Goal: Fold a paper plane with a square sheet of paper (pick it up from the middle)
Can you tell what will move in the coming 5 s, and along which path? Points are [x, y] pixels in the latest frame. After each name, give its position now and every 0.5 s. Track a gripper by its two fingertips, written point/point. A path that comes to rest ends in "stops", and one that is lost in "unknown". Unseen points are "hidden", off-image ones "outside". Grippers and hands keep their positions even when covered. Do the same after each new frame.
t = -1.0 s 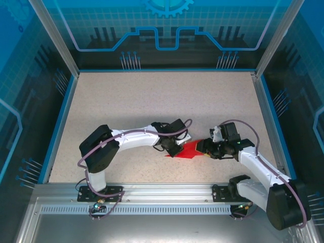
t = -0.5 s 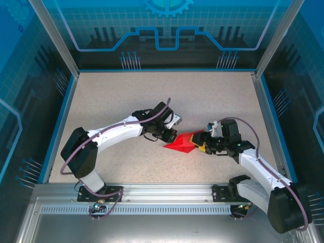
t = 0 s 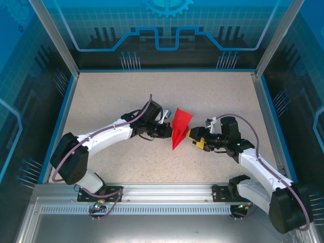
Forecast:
red paper plane: [181, 126] [179, 133] [179, 133] [179, 133] [179, 134] [179, 134] [178, 134] [178, 134] [177, 134] [176, 134] [174, 133]
robot's left gripper: [172, 134]/[172, 134] [171, 141]/[171, 141] [171, 141]/[171, 141] [171, 141]/[171, 141] [170, 142]/[170, 142] stops
robot's right gripper: [187, 135]/[193, 142] [180, 135]/[187, 142] [176, 136]/[185, 142] [175, 138]/[184, 143] [176, 137]/[185, 143] [176, 136]/[185, 140] [173, 137]/[182, 142] [172, 138]/[180, 144] [173, 139]/[177, 142] [174, 143]/[177, 144] [174, 141]/[174, 141]

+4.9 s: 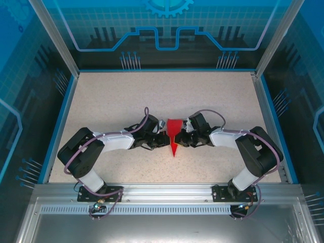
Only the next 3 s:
robot's left gripper: [170, 143]/[170, 143] [160, 139]/[166, 138] [150, 139]/[158, 137] [149, 141]/[156, 139] [149, 142]/[156, 140] [132, 123]/[148, 125] [101, 121]/[119, 119]
robot's right gripper: [174, 142]/[175, 142] [176, 135]/[176, 135] [176, 140]/[177, 140] [175, 140]/[178, 139] [174, 140]/[177, 139] [177, 127]/[187, 121] [204, 114]/[222, 110]

